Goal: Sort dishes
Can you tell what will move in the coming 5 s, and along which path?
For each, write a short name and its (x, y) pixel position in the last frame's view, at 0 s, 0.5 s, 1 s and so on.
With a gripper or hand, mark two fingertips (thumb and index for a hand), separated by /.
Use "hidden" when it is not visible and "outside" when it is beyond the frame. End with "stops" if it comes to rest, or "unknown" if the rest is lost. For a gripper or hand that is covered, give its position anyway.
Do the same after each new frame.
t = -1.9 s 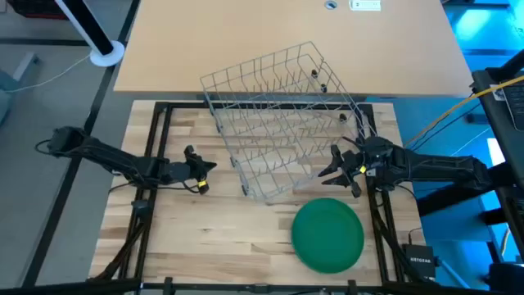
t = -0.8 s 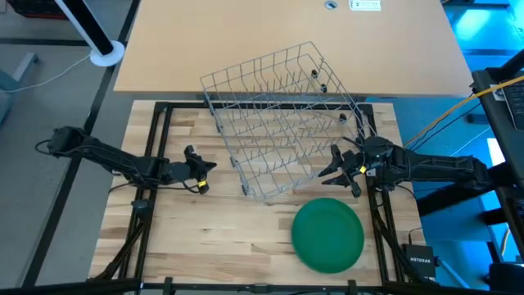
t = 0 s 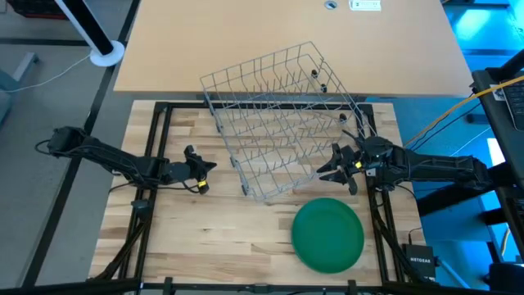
robot's right gripper: (319, 178)/(317, 172) (339, 189)/(332, 184) (335, 187)/(330, 183) (331, 197)/(328, 193) (336, 210)/(335, 205) (336, 201)/(337, 196) (337, 206)/(339, 200) (333, 206)/(335, 201) (333, 206)/(335, 201) (334, 204)/(334, 203) (332, 200)/(332, 199)

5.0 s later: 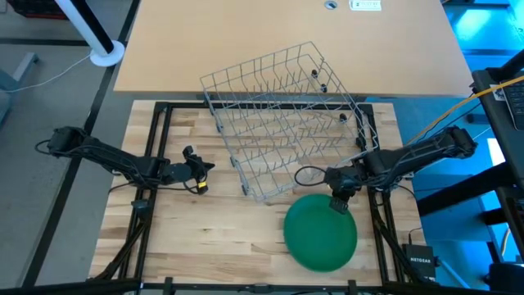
robot's left gripper: (215, 165)/(215, 166) (215, 165)/(215, 166) (215, 165)/(215, 166) (216, 165)/(216, 165) (224, 156)/(224, 156) (238, 199)/(238, 199) (264, 224)/(264, 225) (279, 229)/(282, 231) (282, 226)/(286, 227) (281, 225)/(285, 226) (282, 222)/(284, 222)

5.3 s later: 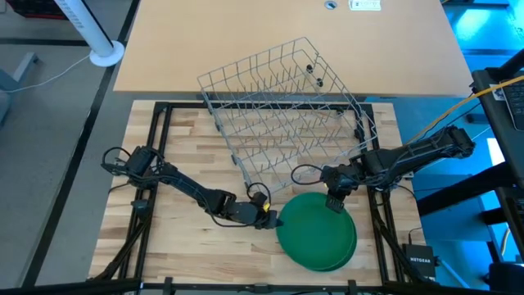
green plate: (314, 230) (312, 230) (309, 232) (313, 232) (316, 235) (318, 239) (315, 243) (314, 243) (310, 250) (306, 266) (304, 255)
robot's left gripper: (282, 222)/(283, 222) (281, 222)/(282, 222) (282, 222)/(282, 222) (284, 226)/(284, 226) (283, 235)/(283, 235) (281, 243)/(281, 243) (279, 243)/(279, 243) (279, 244)/(279, 244) (276, 246)/(276, 246) (271, 256)/(271, 256) (279, 261)/(279, 261)
robot's right gripper: (327, 199)/(328, 198) (326, 200)/(327, 198) (328, 204)/(329, 201) (333, 206)/(333, 204) (335, 210)/(336, 208) (337, 213)/(338, 211) (330, 213)/(331, 211) (327, 212)/(328, 210) (327, 216)/(330, 211) (335, 220)/(336, 215) (340, 201)/(337, 197)

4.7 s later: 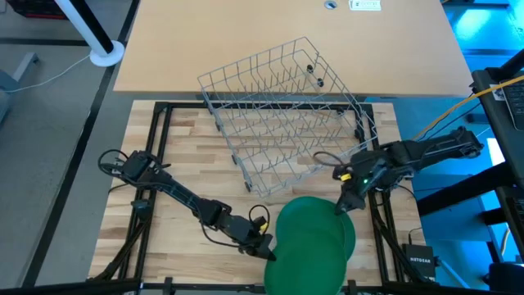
green plate: (305, 274) (304, 243) (304, 213) (299, 158) (289, 93) (288, 74) (293, 65) (287, 65) (288, 68) stops
hand on the left: outside outside outside outside outside (213, 275)/(223, 266) (229, 256)/(240, 244) (230, 249)/(241, 239) (232, 248)/(243, 239) (233, 245)/(244, 237) (232, 240)/(242, 232)
robot's left gripper: (274, 260)/(274, 260) (282, 257)/(282, 257) (289, 222)/(289, 222) (267, 133)/(267, 133) (252, 70)/(252, 70) (266, 57)/(266, 57) (279, 51)/(279, 51) (279, 52)/(279, 52) stops
robot's right gripper: (336, 214)/(336, 210) (344, 191)/(340, 186) (347, 180)/(343, 175) (346, 178)/(342, 172) (343, 171)/(340, 163) (339, 163)/(338, 154) (328, 168)/(328, 158) (326, 168)/(326, 159) (326, 168)/(326, 159) (325, 164)/(326, 155) (304, 160)/(308, 151)

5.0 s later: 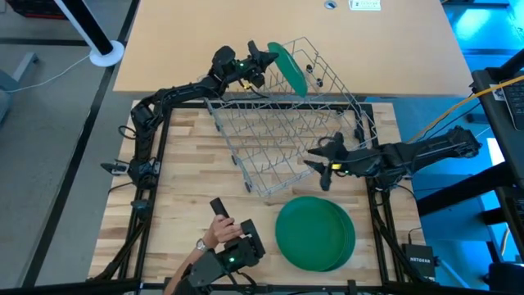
green plate: (287, 70) (287, 70) (288, 70) (290, 72) (291, 70) (290, 70) (289, 71) (287, 78) (286, 83) stops
hand on the left: (232, 240)/(242, 232) (233, 241)/(243, 233) (234, 244)/(244, 235) (236, 246)/(246, 238) (235, 246)/(246, 237) (234, 245)/(245, 236) (234, 244)/(245, 235) (236, 243)/(245, 232) (236, 244)/(243, 232) (237, 251)/(244, 238) (239, 259)/(247, 247)
robot's left gripper: (278, 55)/(278, 55) (279, 55)/(279, 55) (280, 56)/(280, 56) (282, 58)/(282, 58) (281, 55)/(281, 55) (281, 55)/(281, 55) (280, 58)/(280, 58) (279, 68)/(279, 69) (276, 58)/(277, 64) (278, 67)/(278, 74) (281, 70)/(280, 77)
robot's right gripper: (304, 160)/(308, 151) (293, 164)/(296, 156) (294, 176)/(297, 169) (293, 170)/(296, 163) (290, 180)/(293, 173) (292, 183)/(295, 176) (293, 182)/(296, 175) (293, 182)/(296, 175) (293, 182)/(296, 175) (294, 180)/(297, 173) (295, 178)/(298, 171)

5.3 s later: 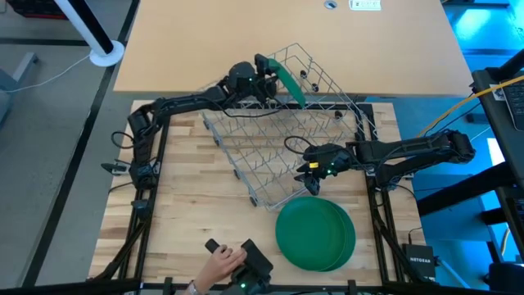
hand on the left: (238, 265)/(246, 253) (225, 286)/(230, 273) outside outside outside outside outside outside outside outside outside
robot's left gripper: (279, 68)/(279, 75) (267, 76)/(266, 84) (275, 121)/(276, 129) (275, 191)/(275, 200) (271, 237)/(275, 243) (272, 238)/(278, 242) (278, 228)/(284, 231) (276, 235)/(283, 237) (274, 240)/(280, 244) (273, 238)/(279, 242) (276, 231)/(283, 233)
robot's right gripper: (295, 178)/(298, 171) (296, 180)/(299, 173) (313, 187)/(311, 180) (338, 184)/(333, 176) (338, 184)/(333, 176) (336, 184)/(331, 177) (336, 184)/(331, 177) (341, 193)/(337, 187) (347, 190)/(349, 184) (343, 192)/(347, 186) (348, 194)/(354, 188)

